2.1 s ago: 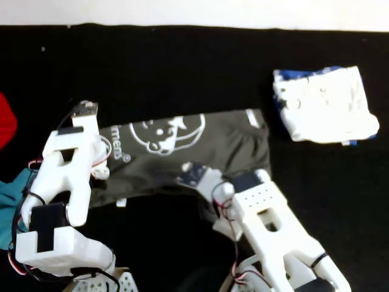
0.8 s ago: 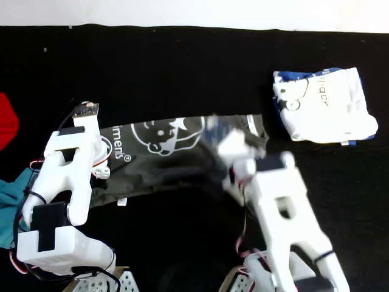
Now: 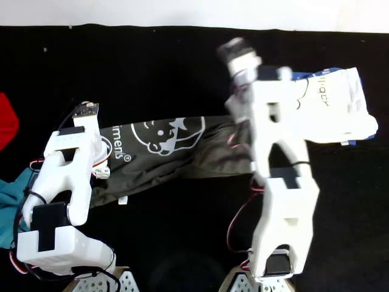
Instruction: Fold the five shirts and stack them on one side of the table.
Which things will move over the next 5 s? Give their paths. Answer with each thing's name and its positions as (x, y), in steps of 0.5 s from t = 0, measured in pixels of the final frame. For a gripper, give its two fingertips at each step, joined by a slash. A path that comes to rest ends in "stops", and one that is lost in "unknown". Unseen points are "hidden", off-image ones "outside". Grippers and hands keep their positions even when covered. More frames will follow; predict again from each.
dark gray printed shirt: (167, 153) (167, 153) (167, 153) (166, 153) (159, 154) (173, 151) (205, 149) (212, 149) (213, 150) (214, 152) (214, 154)
left gripper: (92, 173)/(85, 172) (97, 159)/(73, 159) (93, 157)/(70, 156) (86, 155)/(70, 153) (70, 143)/(65, 142) (133, 127)/(127, 126) (215, 131)/(209, 128) (210, 120)/(201, 115) (207, 131)/(198, 126) (222, 151)/(216, 147) (227, 157)/(221, 153)
right gripper: (249, 122)/(255, 120) (258, 122)/(267, 119) (259, 136)/(277, 128) (264, 157)/(285, 146) (273, 187)/(295, 177) (289, 209)/(305, 207) (295, 216)/(306, 216) stops

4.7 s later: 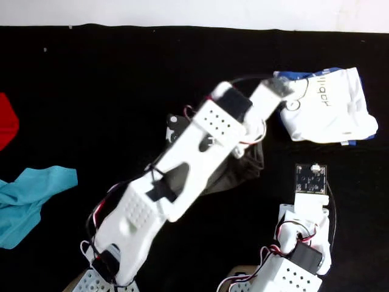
dark gray printed shirt: (214, 153) (214, 155) (214, 158) (213, 157) (210, 156) (210, 156) (210, 156) (210, 156) (212, 154) (221, 143) (231, 133)
left gripper: (231, 153)/(225, 149) (224, 159)/(218, 155) (232, 167)/(226, 163) (197, 137)/(190, 134) (175, 125)/(168, 123) (159, 123)/(153, 122) (138, 146)/(131, 145) (117, 169)/(110, 169) (100, 187)/(93, 187) stops
right gripper: (295, 217)/(306, 217) (295, 217)/(306, 217) (295, 217)/(306, 217) (295, 217)/(306, 217) (295, 216)/(306, 216) (288, 209)/(302, 209) (271, 189)/(286, 188) (253, 170)/(271, 167) (242, 151)/(259, 147) (253, 136)/(265, 134) (265, 122)/(271, 120)

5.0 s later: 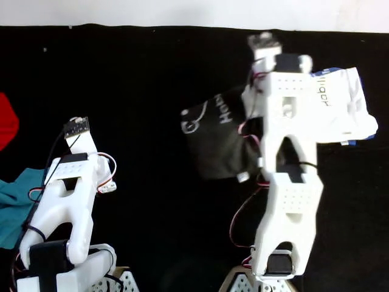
dark gray printed shirt: (231, 133) (298, 100) (321, 108) (324, 111) stops
teal shirt: (26, 200) (26, 200) (26, 200) (26, 200) (26, 200) (26, 200) (26, 199) (28, 196) (62, 174) (88, 170) (110, 171)
left gripper: (100, 187)/(93, 187) (100, 187)/(93, 187) (100, 187)/(93, 187) (100, 187)/(93, 187) (80, 187)/(67, 192) (44, 194)/(27, 207) (10, 225)/(1, 235) (6, 212)/(1, 217) (73, 165)/(67, 167) (77, 159)/(68, 163) (62, 166)/(48, 174)
right gripper: (265, 122)/(271, 120) (312, 99)/(318, 98) (352, 112)/(358, 112) (357, 104)/(368, 104) (346, 96)/(361, 96) (316, 95)/(334, 94) (266, 121)/(285, 113) (263, 123)/(283, 115) (274, 132)/(293, 125) (250, 151)/(265, 145) (216, 173)/(227, 168)

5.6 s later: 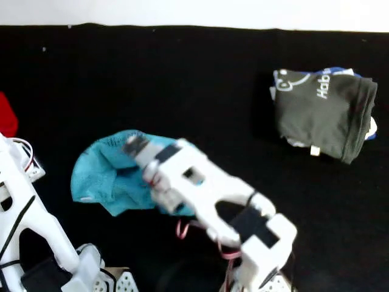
teal shirt: (137, 173) (174, 151) (190, 142) (191, 144) (193, 145) (193, 145) (185, 145) (173, 141) (174, 136) (176, 130) (176, 116)
left gripper: (43, 175)/(24, 186) (61, 176)/(41, 188) (92, 179)/(72, 187) (132, 182)/(114, 183) (171, 186)/(155, 180) (155, 172)/(150, 170) (103, 154)/(98, 154) (64, 146)/(59, 148) (62, 141)/(57, 143) (60, 136)/(55, 138) (49, 121)/(44, 124)
right gripper: (176, 200)/(181, 194) (226, 154)/(232, 151) (252, 134)/(261, 131) (263, 131)/(277, 127) (274, 128)/(292, 123) (274, 148)/(292, 142) (247, 163)/(265, 155) (177, 198)/(192, 182) (186, 162)/(197, 152) (195, 126)/(202, 121) (211, 98)/(218, 94)

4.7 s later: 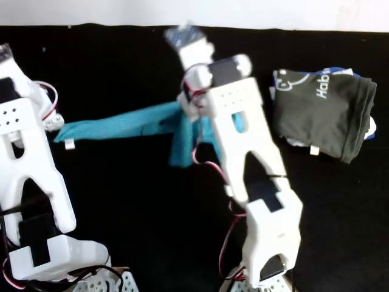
teal shirt: (176, 128) (176, 111) (165, 155) (165, 155) (167, 153) (167, 153) (167, 152) (167, 151) (166, 151) (165, 152) (172, 143)
left gripper: (59, 134)/(54, 136) (41, 115)/(36, 118) (36, 149)/(31, 152) (41, 155)/(36, 158) (41, 155)/(36, 158) (42, 156)/(37, 159) (42, 156)/(37, 159) (42, 156)/(37, 159) (43, 157)/(38, 160) (50, 163)/(44, 167) (50, 155)/(41, 160)
right gripper: (198, 112)/(204, 109) (220, 96)/(227, 92) (185, 155)/(190, 150) (182, 165)/(196, 151) (170, 210)/(180, 191) (171, 207)/(180, 192) (172, 206)/(180, 194) (174, 206)/(179, 198) (178, 201)/(182, 196) (186, 188)/(191, 182) (210, 159)/(216, 154)

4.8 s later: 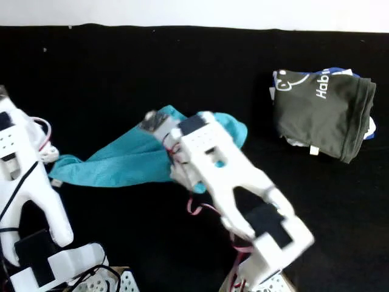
teal shirt: (164, 152) (185, 130) (203, 115) (209, 126) (215, 136) (217, 139) (216, 138) (216, 137) (213, 139) (201, 133) (192, 135)
left gripper: (53, 167)/(47, 171) (44, 136)/(31, 145) (43, 113)/(25, 125) (79, 124)/(56, 134) (114, 135)/(88, 143) (142, 150)/(116, 154) (165, 167)/(143, 166) (188, 183)/(170, 179) (172, 177)/(167, 174) (137, 160)/(132, 158) (118, 161)/(113, 160)
right gripper: (191, 179)/(196, 175) (240, 128)/(246, 124) (274, 85)/(282, 81) (251, 73)/(258, 69) (228, 61)/(235, 58) (223, 58)/(230, 54) (230, 61)/(237, 57) (237, 63)/(244, 60) (238, 63)/(245, 60) (249, 55)/(255, 51) (238, 69)/(244, 65)

